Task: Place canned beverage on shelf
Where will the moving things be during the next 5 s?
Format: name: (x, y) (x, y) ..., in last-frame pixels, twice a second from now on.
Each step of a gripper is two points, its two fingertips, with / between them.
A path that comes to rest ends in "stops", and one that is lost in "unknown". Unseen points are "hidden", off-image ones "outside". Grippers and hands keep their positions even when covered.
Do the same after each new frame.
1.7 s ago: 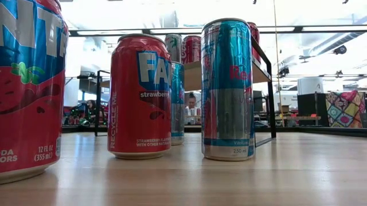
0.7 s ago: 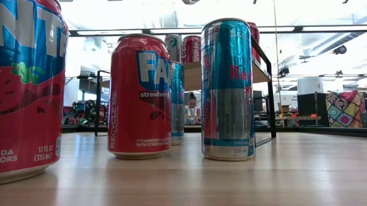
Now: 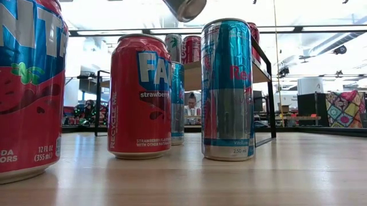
silver can with green palm tree: (183, 4) (169, 7) (157, 10) (153, 16) (149, 27) (154, 35) (157, 35) (158, 35) stops
robot's right gripper: outside outside outside/(164, 2) outside/(153, 8) (139, 11)/(155, 16) (148, 19)/(164, 25) (149, 30)/(166, 35) (150, 34)/(167, 39) (151, 38)/(169, 42) (149, 40)/(171, 44) (147, 37)/(171, 40)

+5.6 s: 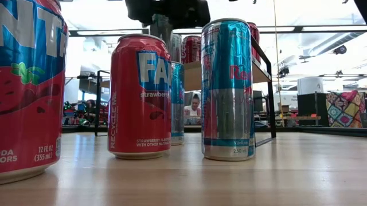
silver can with green palm tree: (161, 37) (158, 36) (158, 36) (158, 36) (158, 36) (158, 36) (158, 36) (155, 38) (154, 39) stops
robot's right gripper: (146, 25)/(170, 27) (143, 9)/(167, 12) outside/(167, 0) outside outside (180, 8)/(180, 8) (173, 20)/(173, 20) (170, 24)/(170, 24) (170, 25)/(170, 25) (163, 22)/(163, 22) (169, 25)/(169, 25)

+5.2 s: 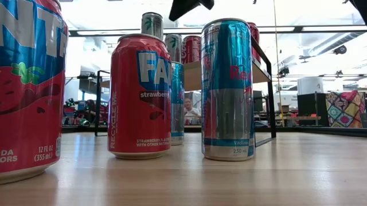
silver can with green palm tree: (152, 41) (152, 41) (152, 41) (152, 41) (154, 43) (156, 46) (157, 47) stops
robot's left gripper: outside outside outside (141, 16)/(141, 16) (150, 34)/(150, 34) (151, 41)/(151, 41) (151, 40)/(151, 40) (153, 42)/(153, 42) (153, 41)/(153, 41) (144, 23)/(144, 23) (135, 3)/(135, 3)
robot's right gripper: (173, 19)/(173, 19) (177, 14)/(177, 14) (184, 12)/(184, 12) (191, 12)/(191, 12) (191, 14)/(191, 14) (191, 14)/(191, 14) (191, 14)/(191, 14) (191, 14)/(191, 14) (192, 15)/(192, 15) (193, 12)/(193, 12) outside

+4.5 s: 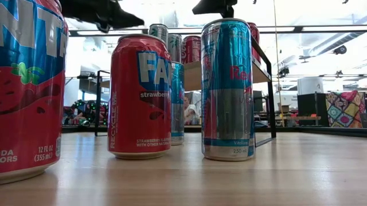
robot's left gripper: (144, 23)/(144, 23) (135, 3)/(135, 3) outside outside outside outside outside stops
robot's right gripper: (193, 12)/(193, 12) outside outside outside outside outside outside outside (213, 2)/(217, 23) (217, 39)/(219, 51) (217, 56)/(221, 65)

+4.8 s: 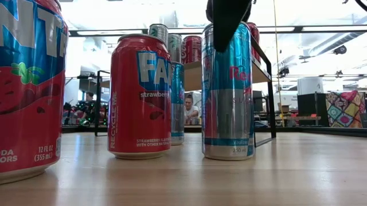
blue and silver Red Bull can: (228, 90) (227, 89) (228, 49) (186, 17) (173, 6) (179, 9) (182, 9) (176, 7) (169, 6) hidden hidden
robot's left gripper: outside outside outside outside outside outside outside outside (189, 5)/(193, 4) outside outside
robot's right gripper: (214, 49)/(217, 61) (215, 59)/(218, 66) (217, 16)/(222, 34) outside outside outside outside outside outside outside outside

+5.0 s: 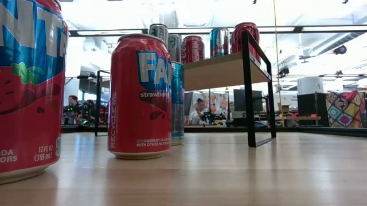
blue and silver Red Bull can: hidden hidden hidden hidden hidden hidden (174, 2) (182, 10) (194, 24) (197, 31) (199, 35)
robot's right gripper: outside outside outside outside outside outside outside outside (183, 2)/(197, 12) (189, 19)/(204, 26) (187, 21)/(205, 27)

